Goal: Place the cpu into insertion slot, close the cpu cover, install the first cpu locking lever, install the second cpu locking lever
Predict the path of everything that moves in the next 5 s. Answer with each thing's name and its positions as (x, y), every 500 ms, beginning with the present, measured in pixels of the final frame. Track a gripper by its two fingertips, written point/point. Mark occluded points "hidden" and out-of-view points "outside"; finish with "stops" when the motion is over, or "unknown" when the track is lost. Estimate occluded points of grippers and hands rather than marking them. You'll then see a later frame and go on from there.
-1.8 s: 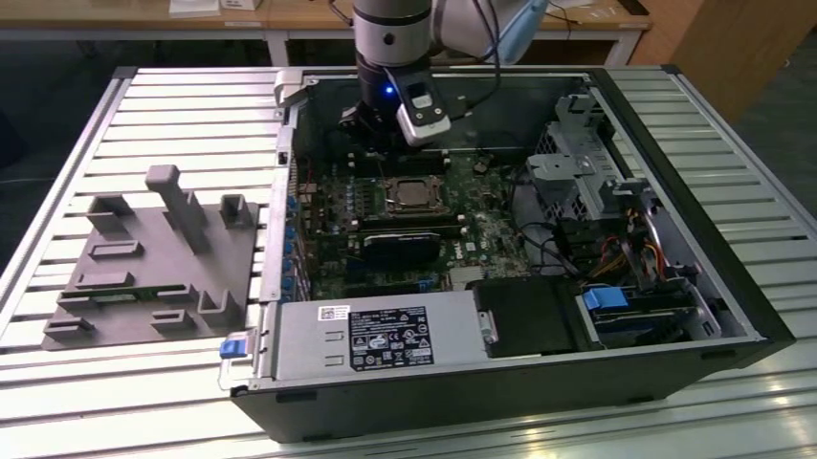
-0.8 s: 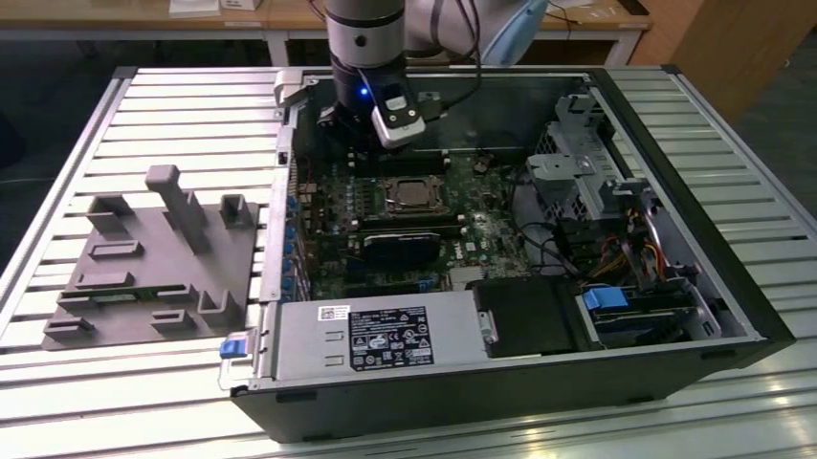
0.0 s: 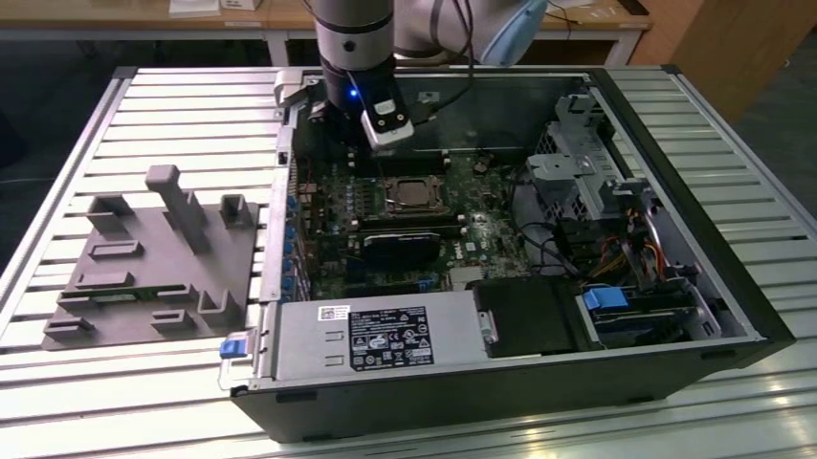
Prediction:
metal CPU locking lever: (380, 163) (382, 163) (383, 163) (385, 162) (386, 162) (400, 166) stops
gripper: (369, 162)/(368, 162) (366, 154)/(366, 154) (366, 148)/(365, 148) (369, 148)/(369, 148) (378, 148)/(378, 148) (391, 148)/(391, 148) (399, 148)/(399, 148) (400, 148)/(400, 148) (406, 148)/(405, 148) (411, 148)/(410, 148) (412, 151)/(411, 151)

